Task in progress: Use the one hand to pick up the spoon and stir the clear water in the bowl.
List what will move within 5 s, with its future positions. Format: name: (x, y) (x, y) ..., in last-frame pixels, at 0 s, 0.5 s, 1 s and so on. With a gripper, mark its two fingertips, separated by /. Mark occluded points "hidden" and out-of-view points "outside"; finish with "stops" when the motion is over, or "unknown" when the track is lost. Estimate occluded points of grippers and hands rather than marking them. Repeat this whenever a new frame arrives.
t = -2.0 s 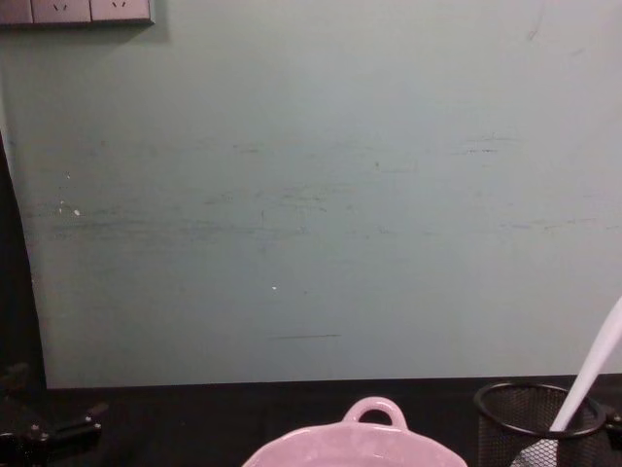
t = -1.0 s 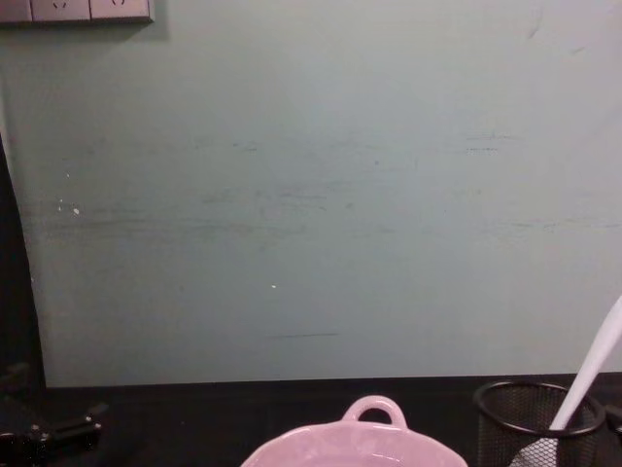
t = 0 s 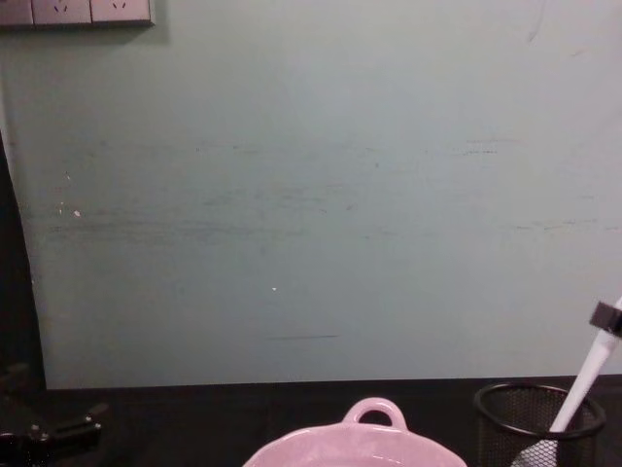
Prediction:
white spatula spoon: (567, 412) (567, 412) (567, 412) (567, 412) (568, 400) (564, 355) (555, 292) (548, 241) (549, 241) (494, 233) (400, 306)
robot's right gripper: (598, 315)/outside (585, 292)/outside (582, 286)/outside (590, 293)/(607, 308) (589, 293)/(595, 297) (552, 237)/(559, 238) (524, 137)/(530, 137) (516, 111)/(522, 112) (517, 111)/(523, 112) (455, 103)/(461, 103) (329, 175)/(336, 173)

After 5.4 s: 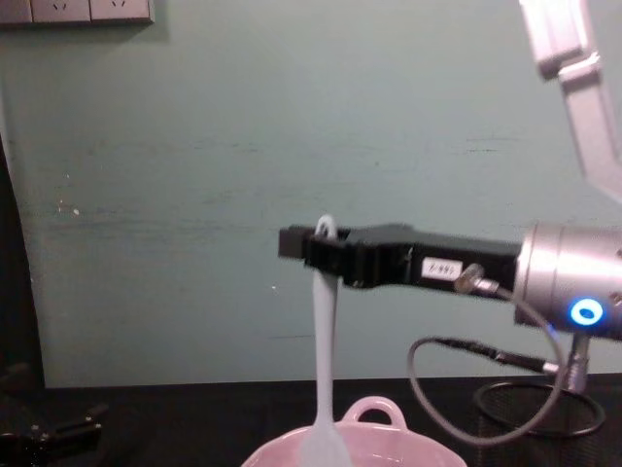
white spatula spoon: (325, 365) (341, 375) (358, 385) (367, 387) (372, 383) (377, 379) (357, 388) (331, 400) (350, 384) (365, 382) (340, 400)
robot's right gripper: (285, 242)/(292, 239) (256, 270)/(262, 267) (312, 264)/(319, 261) (294, 272)/(301, 269) (262, 271)/(269, 268) (325, 258)/(332, 256) (331, 273)/(338, 269) (272, 277)/(280, 273) (284, 265)/(292, 263) (341, 257)/(347, 255) (304, 272)/(311, 270)

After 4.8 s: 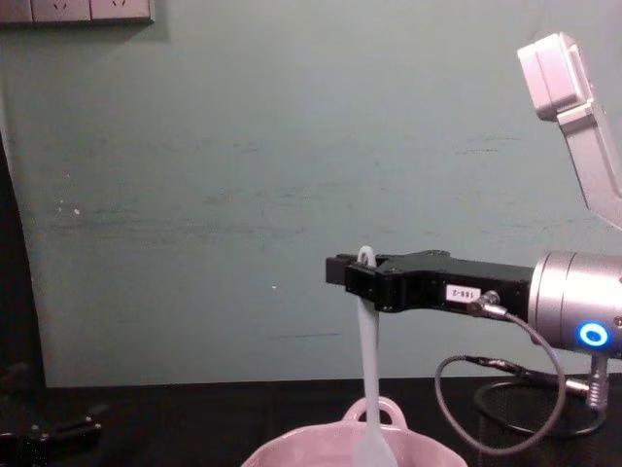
white spatula spoon: (372, 393) (291, 411) (317, 395) (369, 379) (331, 386) (293, 392) (333, 377) (372, 381) (345, 395) (307, 387) (350, 373)
robot's right gripper: (330, 269)/(337, 266) (247, 279)/(255, 276) (258, 272)/(265, 270) (331, 258)/(338, 256) (302, 274)/(309, 271) (238, 272)/(246, 268) (298, 258)/(305, 255) (343, 255)/(350, 252) (280, 277)/(287, 273) (248, 265)/(255, 262) (317, 248)/(324, 246)

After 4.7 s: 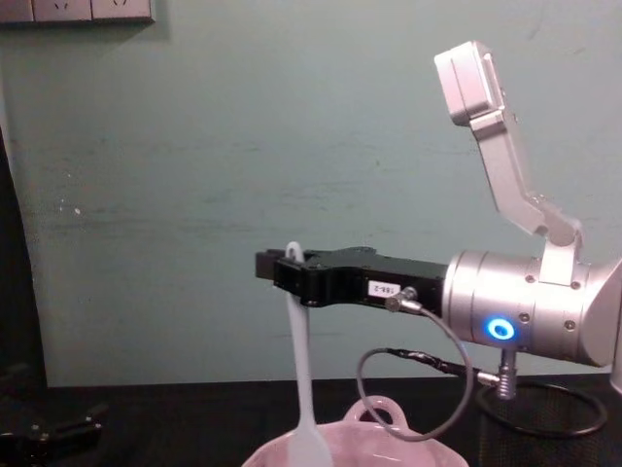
white spatula spoon: (304, 382) (380, 367) (349, 395) (304, 398) (346, 379) (363, 396) (350, 358) (333, 306) (473, 222) (522, 295) (542, 348)
robot's right gripper: (263, 262)/(271, 260) (342, 245)/(349, 243) (311, 266)/(319, 263) (249, 274)/(257, 271) (306, 264)/(313, 261) (334, 268)/(341, 265) (254, 269)/(263, 266) (292, 186)/(300, 183) (443, 97)/(451, 95) (494, 166)/(502, 164) (516, 248)/(524, 248)

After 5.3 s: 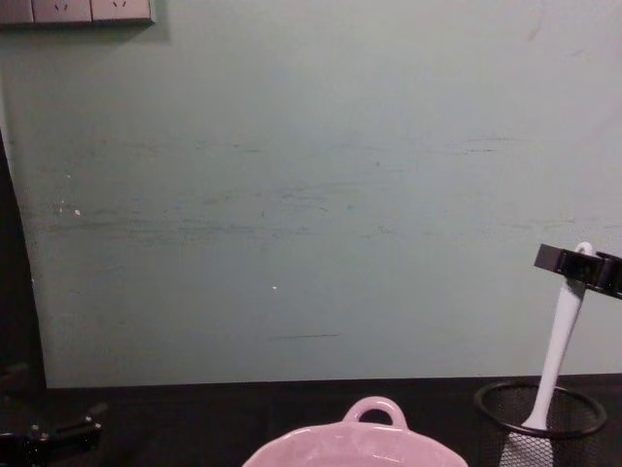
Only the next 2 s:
white spatula spoon: (550, 377) (568, 392) (567, 406) (567, 412) (567, 412)
robot's right gripper: (544, 255)/(551, 257) (571, 264)/(583, 272) (568, 268)/(601, 294) (611, 321)/outside outside

